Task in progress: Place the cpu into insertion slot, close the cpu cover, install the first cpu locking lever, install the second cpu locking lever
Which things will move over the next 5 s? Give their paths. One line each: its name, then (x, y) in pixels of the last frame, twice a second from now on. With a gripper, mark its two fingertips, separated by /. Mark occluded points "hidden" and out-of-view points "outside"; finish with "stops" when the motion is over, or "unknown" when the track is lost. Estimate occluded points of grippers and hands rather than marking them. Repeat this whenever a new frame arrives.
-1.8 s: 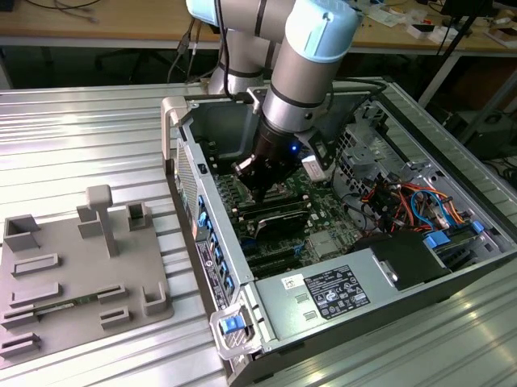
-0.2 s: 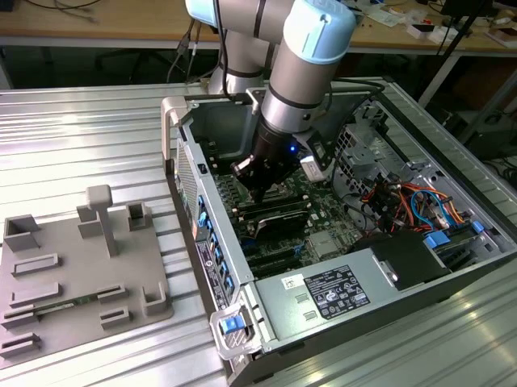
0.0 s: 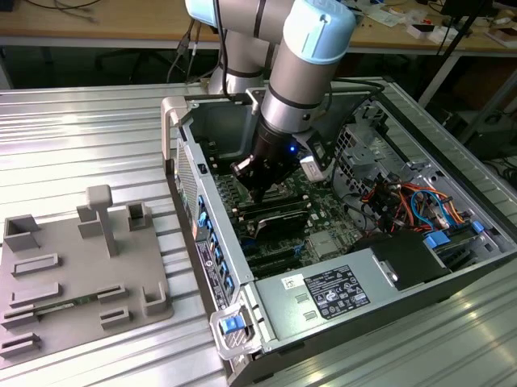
gripper: (259, 195)/(259, 195) (259, 196)/(259, 196) (257, 196)/(257, 196) (256, 197)/(256, 197) (256, 197)/(255, 197) (254, 195)/(254, 195) (254, 194)/(254, 194) (256, 187)/(256, 187) (260, 179)/(260, 179) (268, 176)/(267, 176) (272, 177)/(271, 177)

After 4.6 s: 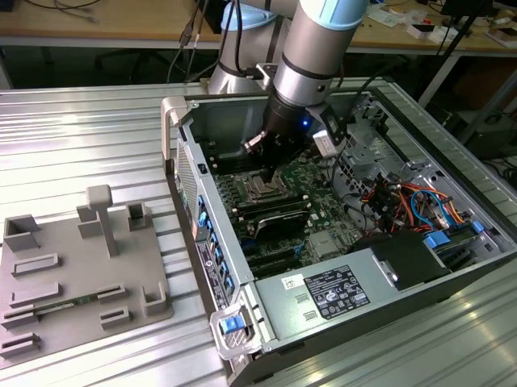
gripper: (269, 175)/(269, 176) (273, 179)/(272, 179) (274, 184)/(274, 184) (269, 189)/(268, 189) (265, 192)/(265, 192) (262, 195)/(262, 195) (261, 197)/(260, 197) stops

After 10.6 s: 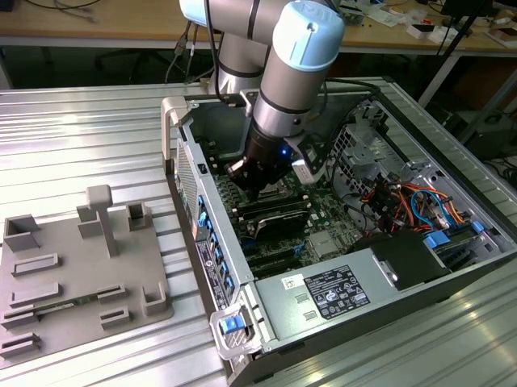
gripper: (255, 194)/(254, 194) (255, 194)/(254, 194) (255, 192)/(255, 192) (256, 188)/(255, 188) (256, 186)/(256, 186) (258, 182)/(257, 182) (261, 179)/(260, 179) (265, 177)/(264, 177) (267, 176)/(267, 176) (269, 179)/(268, 179) (270, 180)/(269, 180)

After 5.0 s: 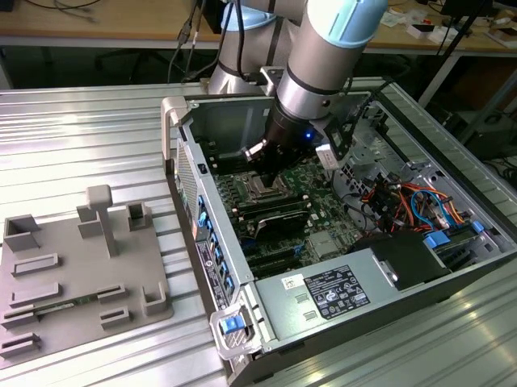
gripper: (270, 180)/(269, 180) (271, 183)/(270, 183) (270, 183)/(270, 183) (270, 186)/(270, 186) (268, 188)/(268, 188) (267, 188)/(267, 188) (266, 189)/(265, 189) (264, 190)/(264, 190) (263, 190)/(263, 190) stops

